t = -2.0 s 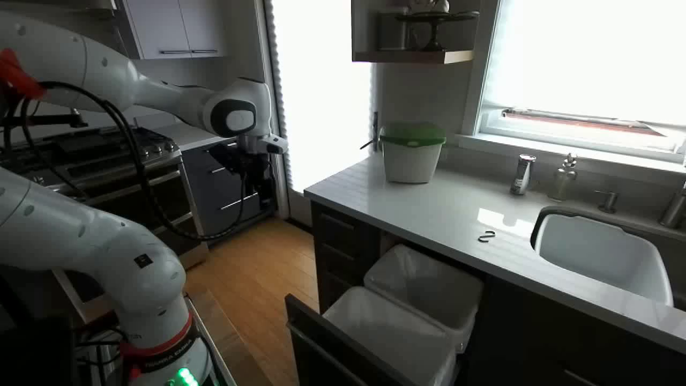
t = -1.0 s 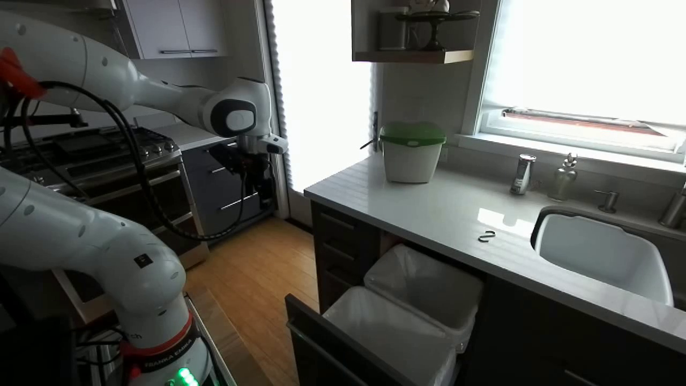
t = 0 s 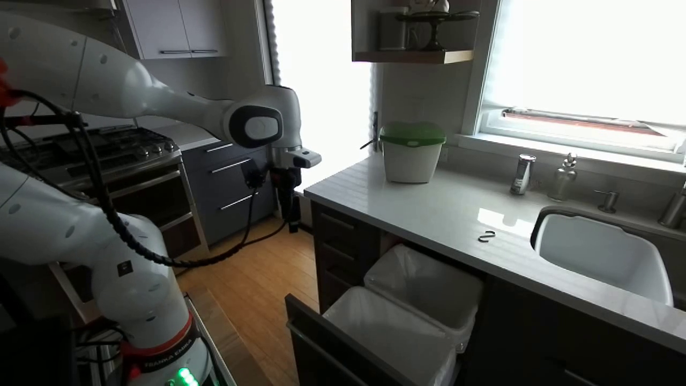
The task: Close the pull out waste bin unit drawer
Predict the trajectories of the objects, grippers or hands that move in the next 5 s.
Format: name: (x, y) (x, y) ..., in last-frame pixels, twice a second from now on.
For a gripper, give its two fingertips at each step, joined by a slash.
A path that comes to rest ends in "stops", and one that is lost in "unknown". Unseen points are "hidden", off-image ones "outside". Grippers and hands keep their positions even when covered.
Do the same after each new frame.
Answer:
gripper: (294, 231)/(286, 218) (299, 268)/(295, 252) (314, 296)/(302, 282) (317, 299)/(303, 285) (319, 316)/(299, 303) (309, 338)/(298, 332) (310, 338)/(310, 338) (316, 337)/(316, 337) (323, 335)/(323, 335) (337, 322)/(336, 322) (352, 307)/(352, 307)

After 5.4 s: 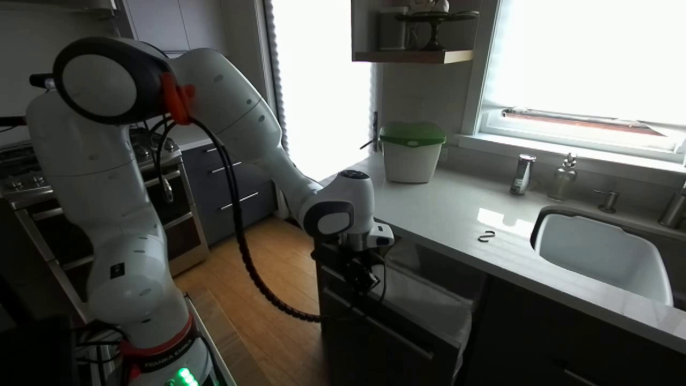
dark pull-out drawer with white waste bins: (399, 321) (399, 321) (401, 320) (408, 318) (415, 316) (421, 314) (425, 313) stops
gripper: (359, 299)/(359, 299) (360, 299)/(359, 299) (362, 296)/(362, 296) (370, 282)/(370, 282) (382, 264)/(382, 264) (393, 256)/(393, 256) (403, 250)/(403, 250) (405, 248)/(405, 248) (406, 247)/(406, 247) (403, 244)/(403, 244) (400, 259)/(398, 259)

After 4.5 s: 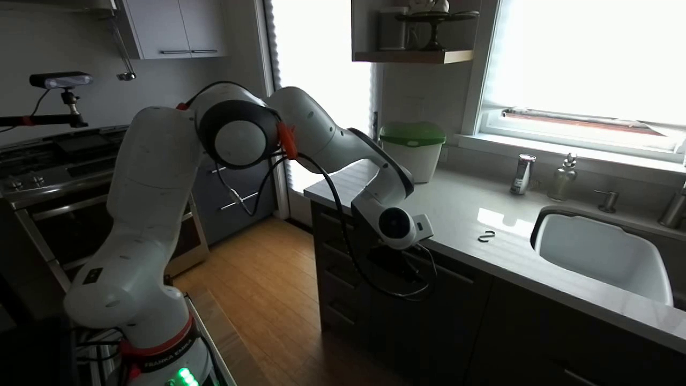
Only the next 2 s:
gripper: (403, 245)/(403, 245) (399, 261)/(397, 260) (381, 277)/(366, 268) (379, 262)/(353, 245) (370, 249)/(345, 229)

